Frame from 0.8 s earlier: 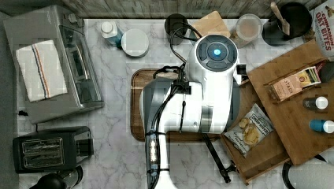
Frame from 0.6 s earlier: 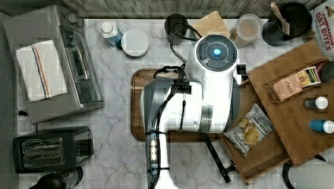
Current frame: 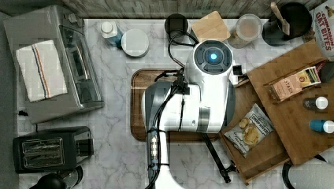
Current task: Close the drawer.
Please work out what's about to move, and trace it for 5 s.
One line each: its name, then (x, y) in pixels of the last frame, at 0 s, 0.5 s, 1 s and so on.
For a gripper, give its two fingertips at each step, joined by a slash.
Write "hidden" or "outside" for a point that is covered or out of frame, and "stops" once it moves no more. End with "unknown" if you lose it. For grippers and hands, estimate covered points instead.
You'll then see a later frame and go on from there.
wooden drawer with black handle: (248, 129) (248, 129) (248, 129) (248, 129) (248, 129) (248, 129) (248, 129) (248, 129) (260, 122) (276, 113) (287, 107)
bag of potato chips: (249, 131) (249, 131) (249, 131) (249, 131) (249, 131) (249, 131) (249, 131) (249, 131) (261, 124) hidden hidden
gripper: (195, 90)/(191, 87) (188, 93)/(184, 91) (172, 103)/(168, 102) (169, 117)/(164, 118) (177, 126)/(174, 127) (196, 143)/(192, 143) (199, 148)/(195, 149) (204, 148)/(201, 149) (216, 143)/(213, 145) (236, 130)/(233, 132) (245, 118)/(242, 121)

